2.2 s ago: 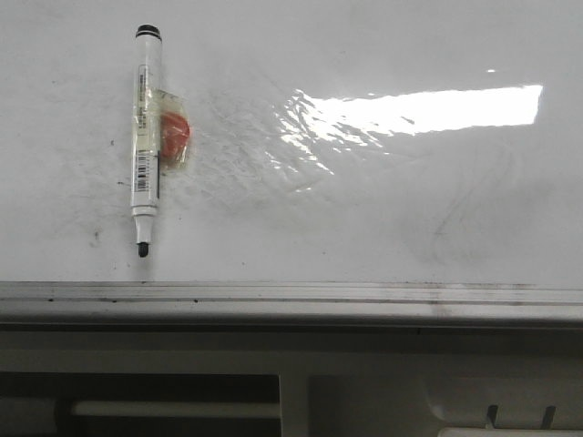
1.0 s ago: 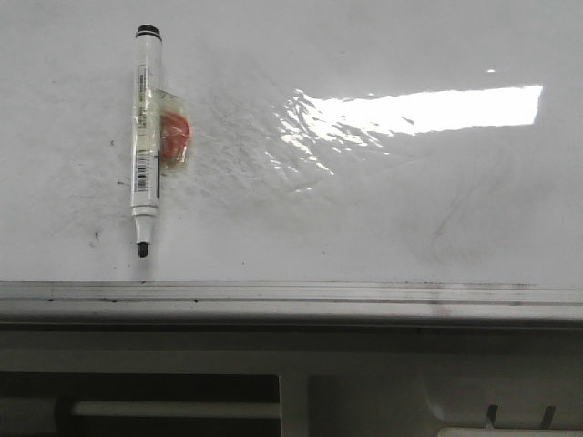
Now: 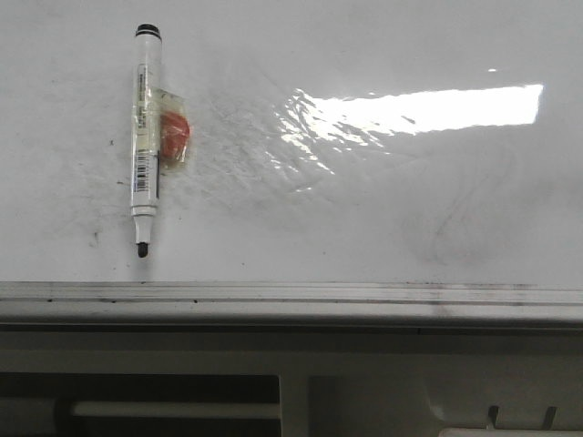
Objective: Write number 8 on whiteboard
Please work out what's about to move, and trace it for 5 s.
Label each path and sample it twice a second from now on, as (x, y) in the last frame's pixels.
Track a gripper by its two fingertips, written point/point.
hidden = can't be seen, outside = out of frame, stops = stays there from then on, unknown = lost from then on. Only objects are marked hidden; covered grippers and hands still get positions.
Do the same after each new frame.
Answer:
white marker with taped red magnet: (151, 137) (151, 137) (151, 137) (154, 140) (168, 158) (236, 169) (272, 220) (289, 218) (356, 135) (424, 52) (454, 7)
left gripper: outside outside outside (172, 198)/(122, 212) (173, 257)/(141, 250) (168, 311)/(152, 254) (185, 366)/(177, 292) (178, 391)/(173, 314) outside outside outside
right gripper: outside outside outside outside outside (509, 119)/(504, 74) (234, 236)/(296, 153) (196, 189)/(260, 182) outside outside outside

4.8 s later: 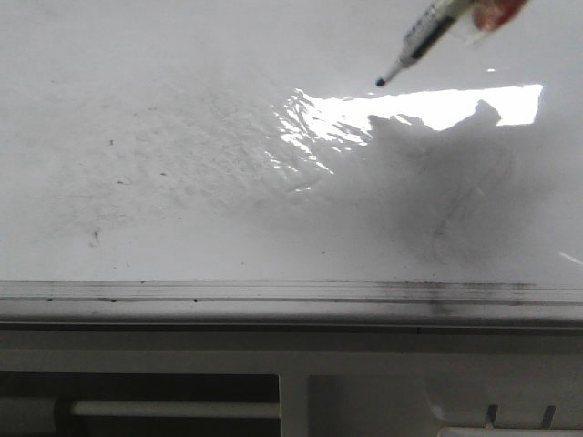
white marker with taped red magnet: (465, 2) (439, 15) (413, 29) (420, 19) (428, 10) (435, 9) (439, 43) (444, 78) (381, 12) (400, 38) (370, 67)
left gripper: outside outside outside outside outside outside outside outside outside (159, 98)/(183, 60) (338, 132)/(289, 124)
right gripper: outside outside (381, 7)/(405, 2) outside outside outside outside (403, 50)/(442, 46) outside outside outside

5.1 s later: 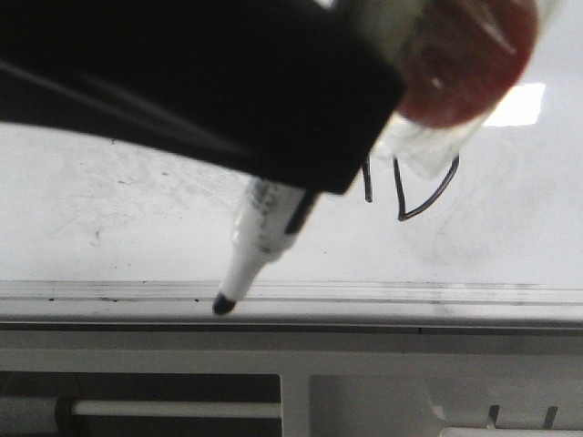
white marker with taped red magnet: (364, 73) (346, 53) (308, 53) (241, 85) (227, 95) stops
left gripper: (373, 138)/(310, 137) (368, 96)/(310, 102) (335, 82)/(286, 92) (262, 109)/(227, 119) (276, 113)/(223, 132) (174, 56)/(138, 60) outside outside outside outside outside

